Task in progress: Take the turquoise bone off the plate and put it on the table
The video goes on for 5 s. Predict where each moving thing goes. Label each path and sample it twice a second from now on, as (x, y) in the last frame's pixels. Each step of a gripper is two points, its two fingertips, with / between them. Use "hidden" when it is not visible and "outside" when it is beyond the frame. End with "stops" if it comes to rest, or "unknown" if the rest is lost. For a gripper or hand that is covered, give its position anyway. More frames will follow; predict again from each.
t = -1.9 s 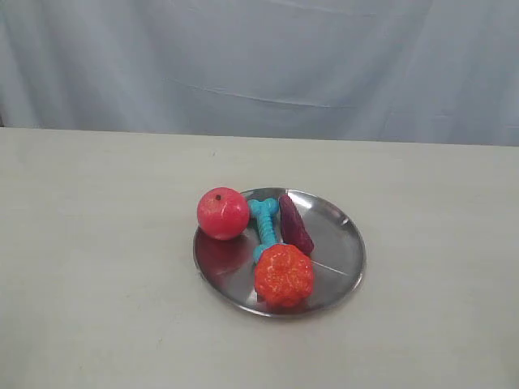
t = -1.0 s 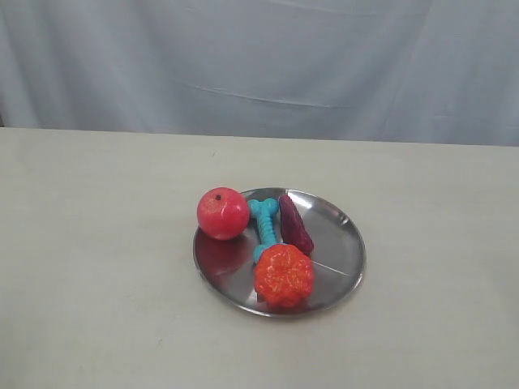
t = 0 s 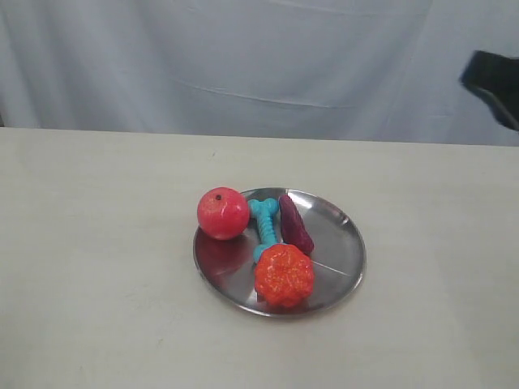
turquoise toy bone: (265, 230) (265, 230) (265, 230) (265, 230) (265, 230) (268, 229) (302, 176) (424, 117) (432, 175) (419, 194) (395, 213)
robot's right gripper: (478, 71)/(478, 71) (371, 104)/(371, 104) (266, 156)/(295, 149) (260, 214)/(287, 201) (254, 234)/(280, 222) (256, 239)/(275, 230) (269, 169)/(288, 162) (425, 123)/(450, 120) (435, 190)/(457, 185) (410, 209)/(425, 200) (384, 222)/(396, 214)

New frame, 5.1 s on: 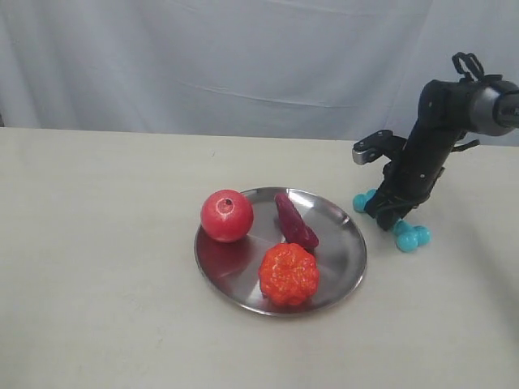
robot's right gripper: (380, 227)/(392, 219) (363, 229)/(394, 214) (400, 150)/(408, 147) outside outside outside outside outside outside outside outside

